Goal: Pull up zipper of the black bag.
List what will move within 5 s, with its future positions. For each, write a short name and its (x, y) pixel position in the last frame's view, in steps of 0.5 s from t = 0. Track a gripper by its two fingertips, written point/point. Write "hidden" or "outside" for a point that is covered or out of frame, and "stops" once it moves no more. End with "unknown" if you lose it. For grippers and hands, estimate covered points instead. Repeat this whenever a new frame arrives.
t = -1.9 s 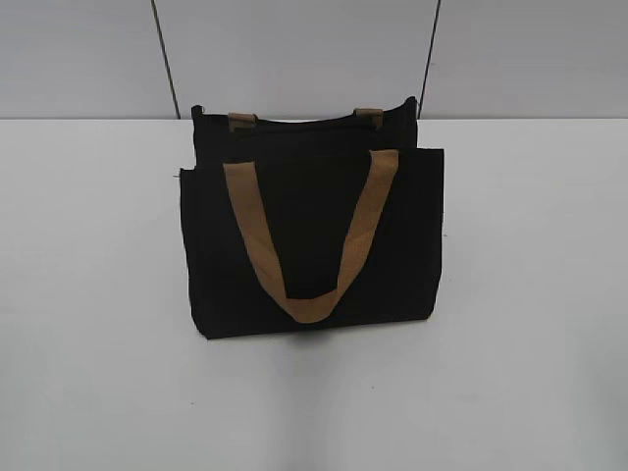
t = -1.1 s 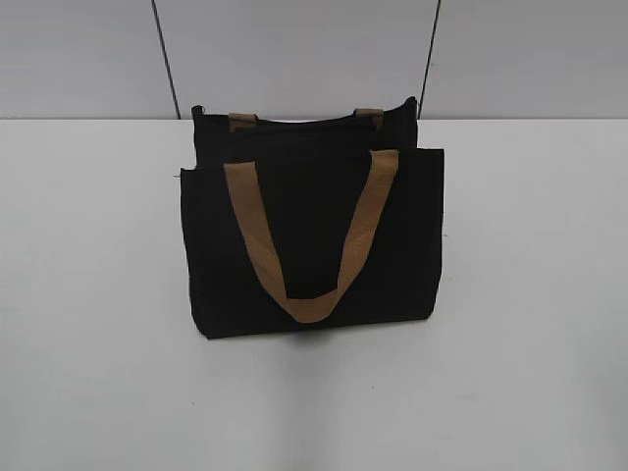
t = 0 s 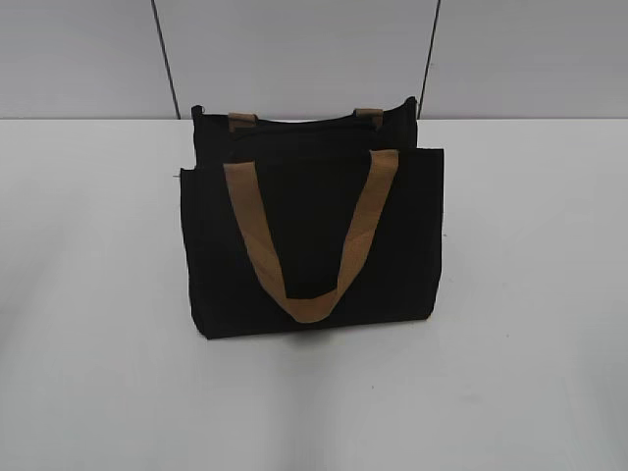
metal zipper pull with ring: hidden hidden hidden hidden hidden hidden (179, 168) (192, 154) (209, 132) (206, 132) (204, 129)
robot's left gripper: outside outside/(14, 104) (118, 218)/(151, 240) (199, 230)/(220, 263) (214, 227)/(233, 257) (235, 235)/(242, 247) (228, 224)/(230, 228) (172, 171)/(173, 172) (148, 130)/(149, 132) (145, 123)/(146, 124) (141, 84)/(142, 85)

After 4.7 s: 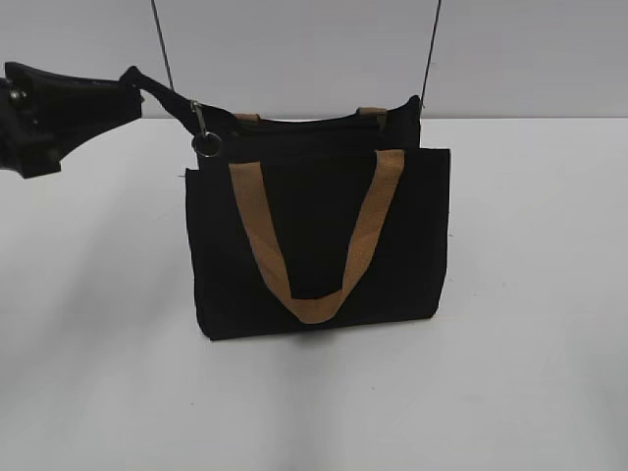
metal zipper pull with ring: (204, 132) (204, 128) (203, 127) (203, 127) (202, 126) (199, 126) (196, 126) (201, 116) (229, 107) (275, 118) (307, 118)
robot's left gripper: (142, 95)/(144, 96) (141, 84)/(142, 85) (141, 84)/(142, 85) (140, 84)/(142, 85) (140, 84)/(142, 85) (140, 84)/(142, 85) (140, 85)/(141, 86) (140, 85)/(141, 86) (124, 72)/(125, 73) (114, 77)/(115, 79) (105, 66)/(107, 67)
robot's right gripper: outside outside (565, 216)/(606, 189) (305, 188)/(338, 161) (229, 158)/(259, 132) (177, 183)/(206, 152) (184, 168)/(202, 150) (193, 147)/(193, 147) (242, 136)/(242, 136) (297, 150)/(297, 150) (327, 141)/(327, 141)

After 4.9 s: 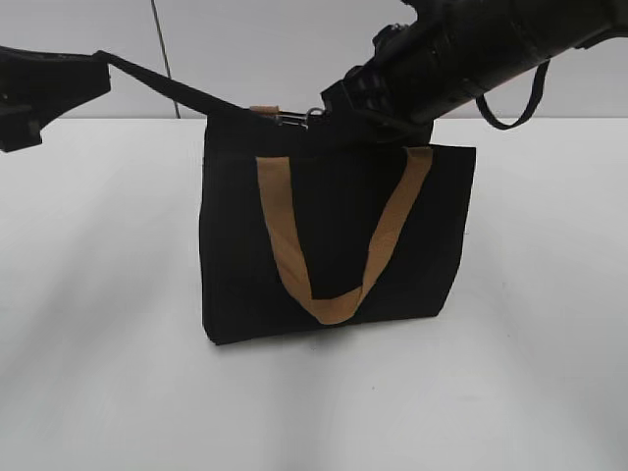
black tote bag with brown handles: (329, 222) (325, 220) (323, 219) (319, 222) (310, 229) (313, 229) stops
metal zipper pull with ring: (300, 119) (342, 116) (392, 108) (404, 116) (378, 133) (380, 136) stops
robot's left gripper: (107, 68)/(108, 68) (98, 60)/(99, 61) (92, 61)/(94, 62) (91, 61)/(92, 62) (86, 64)/(91, 66) outside/(19, 129) outside/(27, 250) outside outside outside outside
robot's right gripper: (318, 142)/(318, 142) (357, 134)/(357, 134) (408, 125)/(408, 125) (430, 129)/(430, 129) (411, 136)/(435, 134) (430, 102)/(469, 95) (503, 140)/(548, 127) outside outside outside outside

